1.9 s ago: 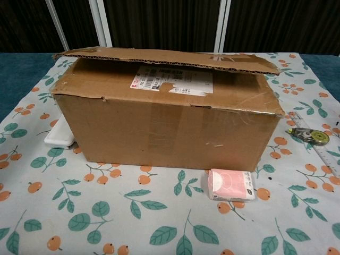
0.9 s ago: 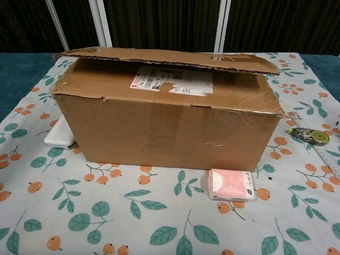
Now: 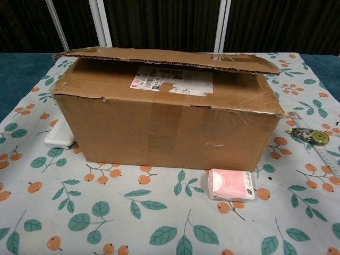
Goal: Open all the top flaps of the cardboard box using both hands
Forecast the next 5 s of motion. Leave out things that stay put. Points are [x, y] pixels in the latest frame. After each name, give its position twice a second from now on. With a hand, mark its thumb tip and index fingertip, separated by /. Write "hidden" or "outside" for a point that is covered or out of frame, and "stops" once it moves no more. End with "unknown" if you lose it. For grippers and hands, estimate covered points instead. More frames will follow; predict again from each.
brown cardboard box: [166, 108] [166, 108] [166, 108] [166, 107] [167, 98] [167, 99] [166, 108] stops
left robot hand: outside outside outside outside outside outside outside outside [81, 28]/[97, 21] [104, 41]/[115, 39] [123, 54]/[131, 53]
right robot hand: outside [310, 71]/[324, 4] [272, 77]/[277, 11] [247, 69]/[244, 4] [250, 17]/[248, 0] outside outside outside outside outside outside

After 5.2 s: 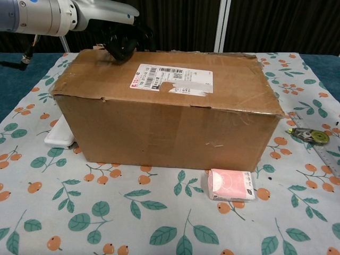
brown cardboard box: [166, 108] [167, 98] [168, 91] [168, 95] [166, 120] stops
left robot hand: [126, 56]/[134, 54] [121, 28]/[131, 25] [106, 0]/[120, 0] outside [137, 15]/[109, 40] outside outside outside outside outside outside
right robot hand: outside outside outside outside outside outside outside [240, 0]/[206, 16] [179, 31]/[155, 56] [167, 59]/[157, 86] [170, 63]/[165, 87]

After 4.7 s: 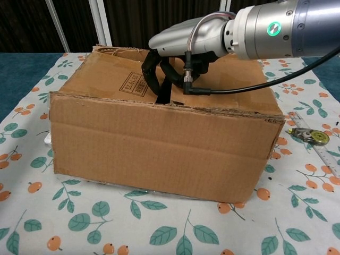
brown cardboard box: [166, 120] [166, 120] [167, 118] [169, 116] [171, 114] [173, 112] [175, 111] [176, 111] [177, 111] [178, 111] [181, 111]
right robot hand: [164, 66]/[160, 95] [174, 62]/[168, 82] [179, 43]/[175, 65] [188, 33]/[182, 55] [199, 21]/[193, 42] [212, 6]/[206, 32] [226, 1]/[217, 23] [242, 0]/[231, 17] [259, 0]/[248, 14] outside outside

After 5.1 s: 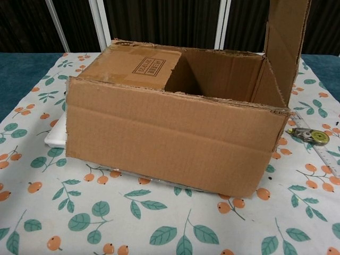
brown cardboard box: [181, 110] [184, 110] [179, 114] [178, 115] [178, 115] [178, 115] [178, 115] [178, 115] [178, 113] [175, 111] [170, 110]
left robot hand: outside outside outside outside outside [129, 10]/[150, 4] [166, 38]/[177, 40] [185, 57]/[171, 57] [177, 34]/[164, 45] outside outside

